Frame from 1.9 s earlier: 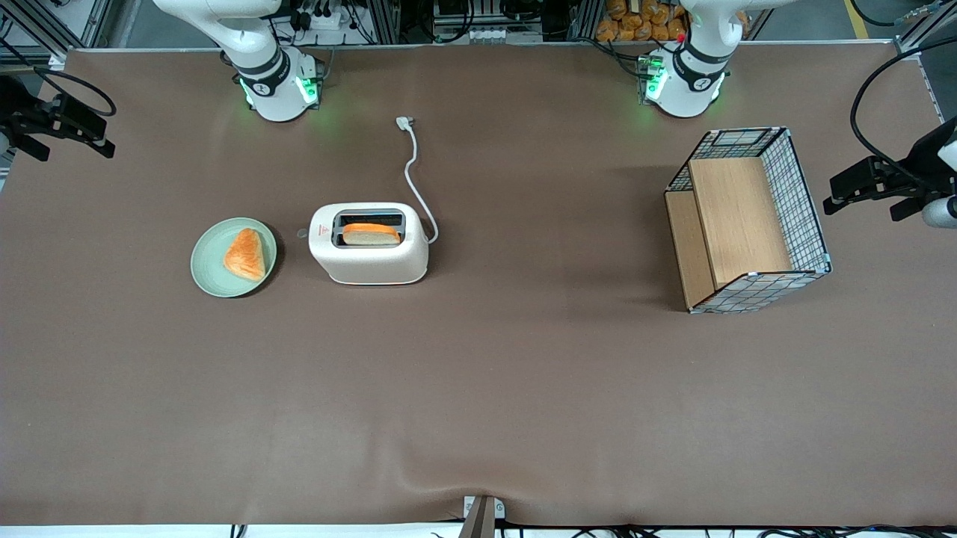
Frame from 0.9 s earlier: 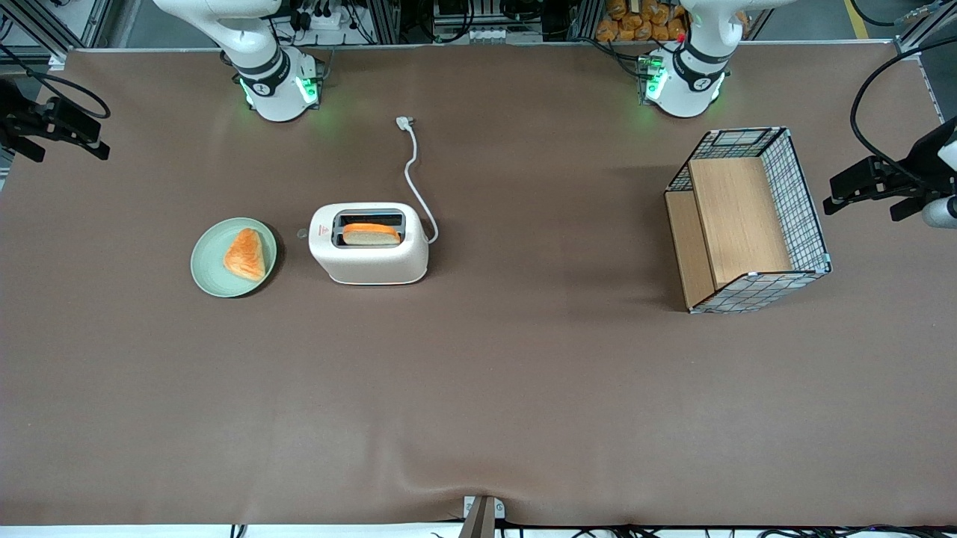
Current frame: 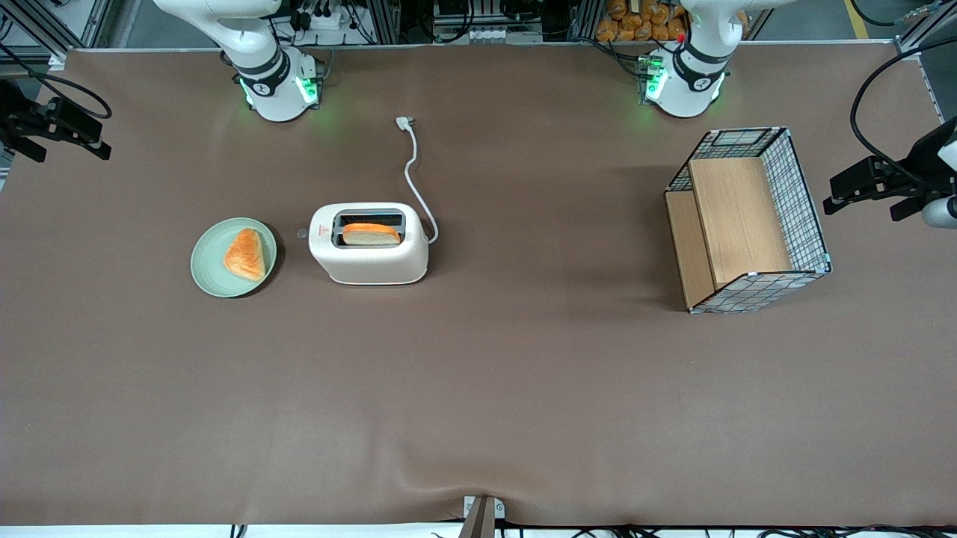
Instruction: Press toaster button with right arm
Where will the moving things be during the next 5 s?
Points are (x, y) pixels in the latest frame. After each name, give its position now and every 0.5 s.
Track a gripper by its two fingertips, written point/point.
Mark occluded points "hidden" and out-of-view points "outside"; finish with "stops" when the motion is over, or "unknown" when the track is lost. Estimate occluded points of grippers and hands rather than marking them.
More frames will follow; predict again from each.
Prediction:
left gripper: (108, 160)/(111, 149) (109, 160)/(112, 149) (112, 160)/(115, 151) (127, 161)/(130, 152) (153, 180)/(155, 171) (173, 199)/(175, 190) (197, 212)/(200, 204) (225, 223)/(228, 216) (243, 236)/(246, 229) (257, 246)/(260, 239) (269, 254)/(272, 248)

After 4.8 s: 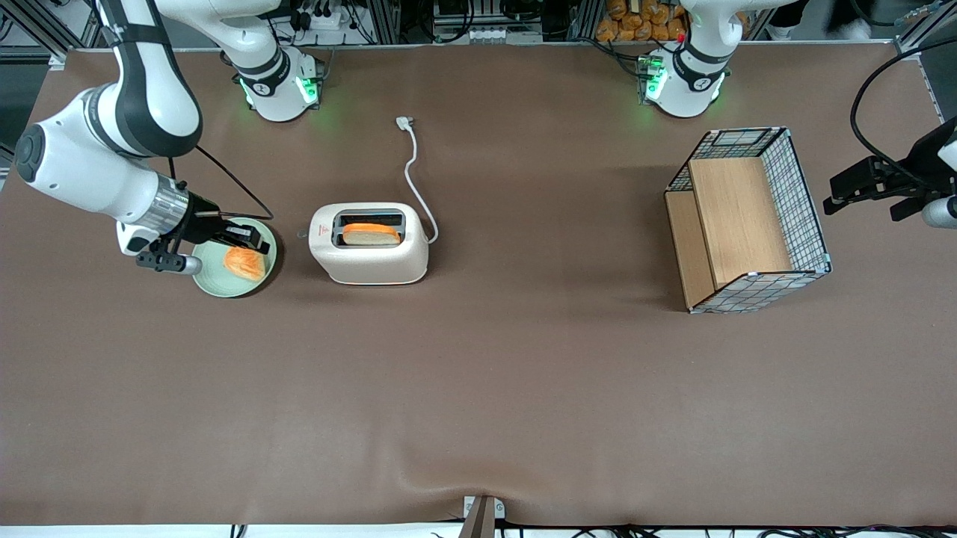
left gripper: (266, 253)/(269, 247) (277, 256)/(280, 250) (286, 254)/(288, 248) (290, 247)/(292, 240) (295, 242)/(297, 235) (304, 241)/(305, 235) stops

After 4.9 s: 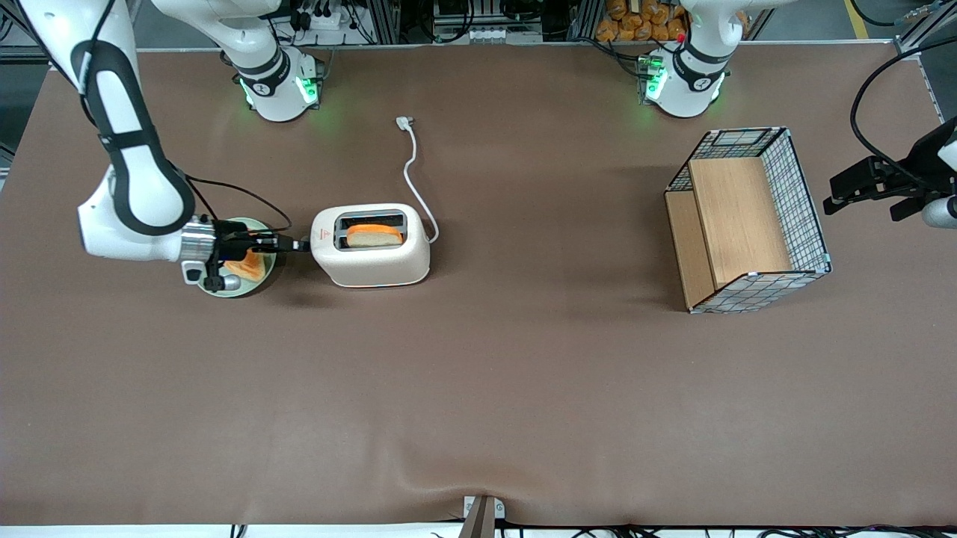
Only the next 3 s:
left gripper: (309, 248)/(309, 242) (269, 239)/(269, 232) (227, 229)/(227, 221) (183, 215)/(183, 206) (149, 195)/(150, 184) (124, 187)/(127, 176) (100, 179)/(103, 169)

